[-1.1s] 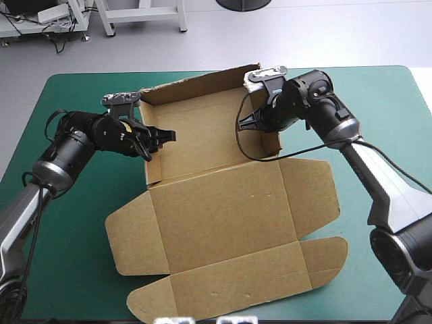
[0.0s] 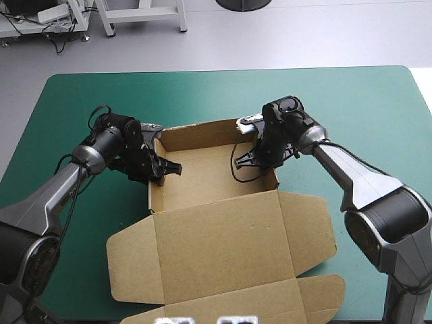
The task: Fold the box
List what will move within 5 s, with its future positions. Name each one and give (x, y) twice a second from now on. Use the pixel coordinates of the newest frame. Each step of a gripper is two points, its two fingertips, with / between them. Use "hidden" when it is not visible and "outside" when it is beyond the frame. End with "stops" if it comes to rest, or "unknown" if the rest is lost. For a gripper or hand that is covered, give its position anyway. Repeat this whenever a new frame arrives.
brown cardboard box: (224, 232) (224, 233) (223, 235) (223, 236) (223, 236) (223, 236) (231, 233) (245, 229) (285, 203) (333, 171) (344, 169)
left gripper: (161, 182)/(150, 182) (162, 174)/(138, 172) (163, 167)/(125, 162) (154, 148)/(121, 152) (96, 140)/(91, 171) (77, 194)/(77, 225) (78, 223)/(80, 252) (73, 226)/(75, 255) stops
right gripper: (263, 167)/(271, 166) (258, 168)/(279, 161) (254, 168)/(287, 156) (253, 158)/(285, 155) (270, 136)/(282, 158) (264, 140)/(276, 160) (258, 147)/(270, 159) (261, 153)/(272, 154) (309, 136)/(319, 133) (377, 109)/(393, 111) (393, 108)/(424, 115)

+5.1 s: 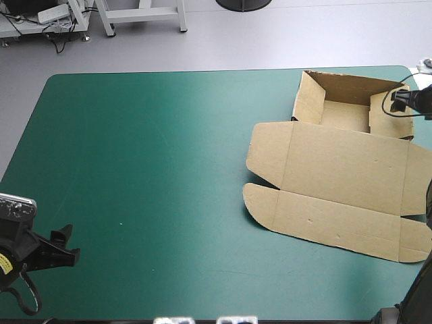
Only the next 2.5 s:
left gripper: (70, 227)/(73, 255) (64, 226)/(73, 255) (57, 225)/(73, 255) stops
right gripper: (396, 107)/(429, 116) (386, 121)/(406, 145) (376, 135)/(382, 173) (364, 176)/(361, 219) (359, 231)/(352, 265) (365, 241)/(354, 270)

